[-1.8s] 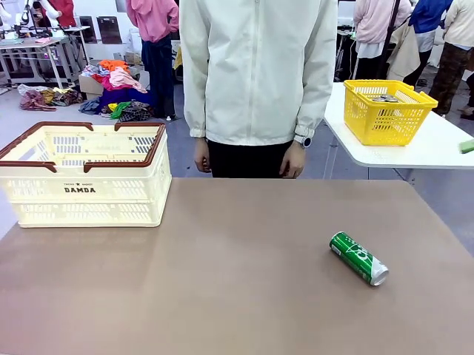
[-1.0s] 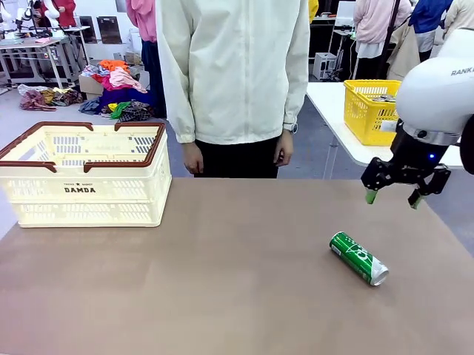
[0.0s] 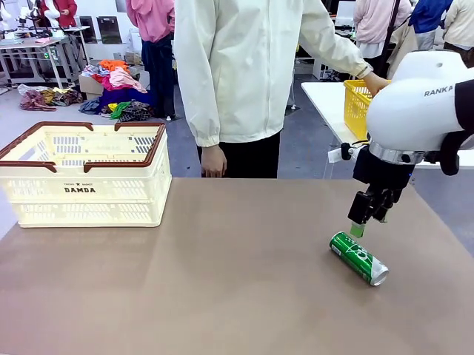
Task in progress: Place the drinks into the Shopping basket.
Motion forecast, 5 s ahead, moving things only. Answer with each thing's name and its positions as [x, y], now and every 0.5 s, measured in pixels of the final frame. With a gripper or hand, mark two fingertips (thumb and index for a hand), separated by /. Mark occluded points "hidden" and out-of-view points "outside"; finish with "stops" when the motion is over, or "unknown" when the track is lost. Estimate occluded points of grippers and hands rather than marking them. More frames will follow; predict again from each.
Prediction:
green and white drink can: [358, 259] [358, 259] [358, 259] [376, 257] hidden hidden [423, 214] hidden hidden [282, 181] [219, 209]
blue Pocari Sweat can: hidden [387, 58] [352, 88] [303, 135] [297, 217] [308, 282] stops
hand on the left: [224, 174]/[219, 177] [217, 174]/[212, 177] [206, 173]/[200, 177] [194, 170]/[188, 174] [187, 156]/[182, 159] [186, 147]/[182, 150] [193, 157]/[189, 160] [204, 163]/[199, 167] [206, 162]/[201, 165] [199, 157]/[194, 160] [190, 159]/[185, 162]
hand on the right: [376, 99]/[387, 100] [378, 67]/[391, 60] [345, 81]/[360, 78] [299, 123]/[315, 130] [285, 203]/[309, 210] [282, 252]/[314, 259] [282, 205]/[305, 215] [295, 170]/[299, 173] [294, 171]/[298, 174] [290, 164]/[294, 169] outside
robot's right gripper: [378, 221]/[355, 234] [374, 244]/[351, 256] [369, 258]/[346, 269] [374, 267]/[359, 272] [464, 268]/[452, 259] outside/[470, 252] [409, 229]/[400, 221] outside [416, 201]/[409, 190] [258, 193]/[244, 185] [212, 251]/[197, 247]

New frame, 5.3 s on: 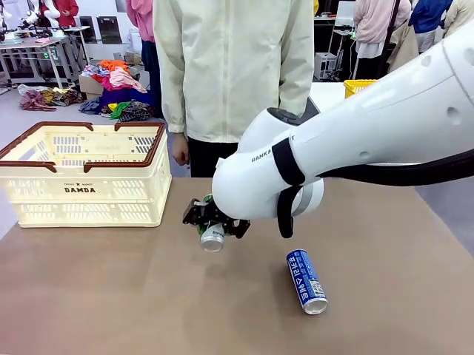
green and white drink can: [212, 223] [214, 227] [205, 234] [190, 244] [186, 251] stops
hand on the left: [187, 161]/[182, 165] [188, 163]/[184, 167] outside outside outside outside outside [190, 172]/[185, 175] [191, 171]/[185, 175] [191, 168]/[186, 172] [191, 167]/[186, 171]
robot's right gripper: [212, 240]/[197, 236] [217, 243]/[201, 239] [205, 246]/[188, 243] [196, 261]/[180, 259] [200, 261]/[173, 257] [204, 258]/[169, 253] [211, 223]/[172, 216] [290, 187]/[260, 154] [303, 174]/[277, 135] [352, 164]/[340, 110] outside

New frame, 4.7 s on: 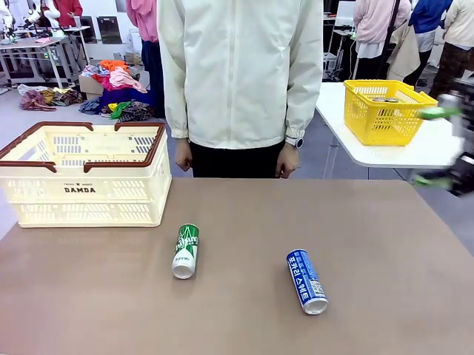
hand on the left: [190, 166]/[186, 171] [191, 167]/[187, 171] [192, 168]/[187, 173] [192, 169]/[187, 174] [193, 169]/[187, 173] [193, 169]/[187, 173] [193, 163]/[188, 167] [193, 159]/[188, 163] [193, 156]/[188, 161] [193, 154]/[188, 158] [193, 152]/[188, 157]
hand on the right: [277, 175]/[282, 177] [276, 175]/[281, 177] [277, 175]/[283, 177] [277, 175]/[283, 177] [276, 175]/[282, 177] [276, 175]/[281, 177] [275, 170]/[280, 173] [274, 166]/[279, 169] [273, 164]/[278, 167] stops
robot's left gripper: outside outside outside outside [135, 163]/[100, 180] [182, 222]/[142, 226] [178, 220]/[139, 225] [194, 250]/[155, 252] [204, 257]/[167, 258] [204, 261]/[169, 262] [202, 254]/[177, 254]
robot's right gripper: [422, 182]/[427, 121] outside outside stops

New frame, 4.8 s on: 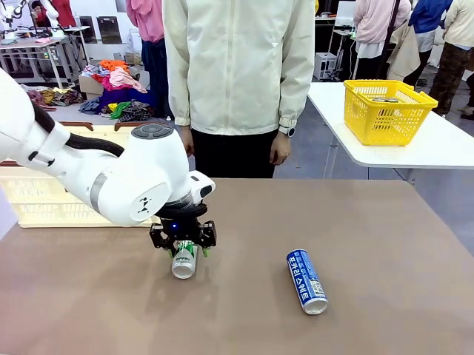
green and white drink can: [186, 251] [189, 250] [191, 249] [182, 204] [176, 172] [174, 148] [148, 124] [112, 130] [110, 147] [116, 170] [123, 194]
hand on the left: [193, 152]/[188, 157] outside outside outside outside outside [191, 161]/[186, 166] [190, 162]/[186, 167] [190, 164]/[186, 169] stops
hand on the right: [270, 161]/[276, 164] [271, 164]/[276, 167] [271, 167]/[276, 170] [271, 166]/[277, 169] [272, 166]/[277, 169] [272, 168]/[277, 171] [272, 169]/[277, 172] [271, 169]/[276, 172] [271, 171]/[276, 174] stops
robot's left gripper: [207, 254]/[174, 254] [199, 254]/[178, 253] [202, 254]/[180, 254] [198, 181]/[170, 180] [195, 177]/[167, 177] [200, 155]/[174, 156] [149, 96]/[127, 99] [116, 127]/[96, 129] [123, 152]/[103, 153] [126, 160]/[107, 161] [132, 156]/[102, 157]

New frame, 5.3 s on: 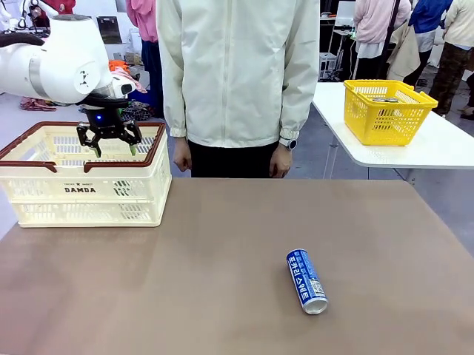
short blue drink can: [378, 114] [378, 114] [378, 114] [378, 114] [378, 114] [378, 114] [378, 114] [378, 114] [374, 106] [368, 92] hidden
hand on the left: [190, 167]/[184, 171] [190, 169]/[184, 173] [190, 169]/[184, 173] [190, 169]/[184, 172] [191, 170]/[185, 173] [193, 171]/[187, 174] [207, 173]/[202, 176] [236, 175]/[231, 178] outside outside [187, 166]/[181, 171]
hand on the right: [270, 175]/[276, 177] [272, 175]/[278, 177] [271, 175]/[277, 177] [271, 175]/[277, 177] [273, 174]/[279, 177] [275, 172]/[281, 175] [284, 159]/[288, 162] [344, 110]/[351, 113] [367, 85]/[380, 85] [358, 79]/[376, 75] outside
robot's left gripper: [132, 153]/[100, 154] [127, 95]/[94, 108] [13, 96]/[19, 138] [23, 148]/[36, 185] [4, 142]/[19, 181] [6, 142]/[21, 181] [8, 142]/[22, 181] [158, 165]/[132, 198] [276, 244]/[229, 254] [271, 241]/[224, 252] [302, 236]/[254, 233]

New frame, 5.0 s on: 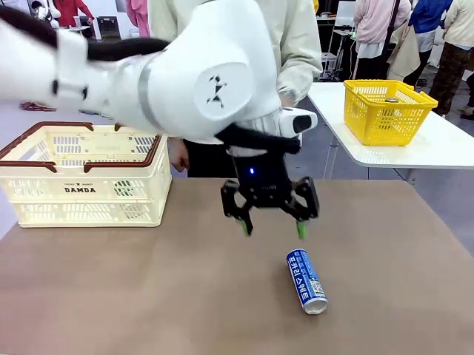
blue Pocari Sweat can: [307, 282] [307, 282] [307, 282] [307, 282] [307, 282] [307, 282] [307, 282] [307, 282] [316, 281] stops
hand on the left: [187, 166]/[181, 171] [181, 152]/[177, 154] [181, 151]/[178, 155] [195, 161]/[191, 164] [207, 166]/[202, 169] [207, 159]/[203, 163] [201, 161]/[195, 165] [197, 166]/[192, 169] [195, 169]/[189, 172] outside outside
hand on the right: outside [151, 228]/[161, 251] [200, 190]/[207, 203] [267, 164]/[272, 168] [284, 175]/[290, 178] [292, 167]/[296, 171] outside outside outside outside outside
robot's left gripper: [302, 236]/[254, 233] [167, 115]/[132, 134] outside outside outside [203, 100]/[145, 131] [315, 206]/[264, 204] [313, 265]/[269, 263] [344, 279]/[302, 278] [336, 279]/[297, 277] [335, 284]/[297, 281]

